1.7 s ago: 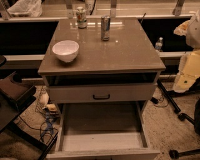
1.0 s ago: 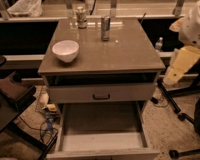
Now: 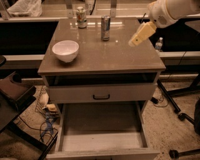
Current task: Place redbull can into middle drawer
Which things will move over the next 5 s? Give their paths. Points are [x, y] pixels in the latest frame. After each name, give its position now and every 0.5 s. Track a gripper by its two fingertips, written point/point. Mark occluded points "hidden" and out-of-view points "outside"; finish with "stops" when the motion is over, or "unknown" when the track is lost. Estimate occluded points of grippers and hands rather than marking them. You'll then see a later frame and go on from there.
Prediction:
silver and blue Red Bull can: [106, 28] [106, 28] [106, 28] [106, 28] [106, 28] [106, 28] [106, 28] [106, 28] [106, 26] [106, 26] [105, 23]
robot gripper with yellow fingers: [131, 44]/[149, 7] [127, 41]/[149, 9] [123, 38]/[149, 11] [119, 36]/[146, 13] [112, 35]/[138, 15] [106, 35]/[130, 18] [103, 32]/[122, 19] [101, 27]/[113, 19] [102, 25]/[109, 19] [102, 24]/[108, 19] [101, 22]/[107, 17]

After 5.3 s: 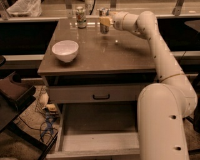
silver and blue Red Bull can: [104, 21] [111, 11] [122, 0] [132, 1] [142, 17] [153, 38] [162, 56] [155, 61] [136, 74] [123, 88] [121, 100]
robot gripper with yellow fingers: [100, 19]/[106, 14] [107, 9]/[113, 4] outside outside outside [145, 39]/[158, 26] [155, 58]/[167, 46] [148, 62]/[160, 51] [131, 77]/[140, 65] [119, 91]/[126, 79] [117, 104]/[123, 91]

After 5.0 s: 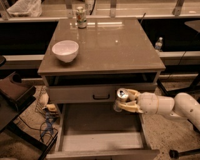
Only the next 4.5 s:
silver and blue Red Bull can: [121, 100] [118, 108] [115, 113] [110, 121] [107, 126] [104, 129] [103, 129] [103, 130] [103, 133] [103, 135]
robot gripper with yellow fingers: [117, 104]/[123, 91] [115, 112]/[121, 99] [112, 117]/[117, 105] [107, 124]/[111, 113] [104, 129]/[107, 118] [101, 131]/[104, 121] [100, 132]/[103, 121] [100, 134]/[103, 121] [101, 141]/[103, 119] [102, 146]/[103, 117]

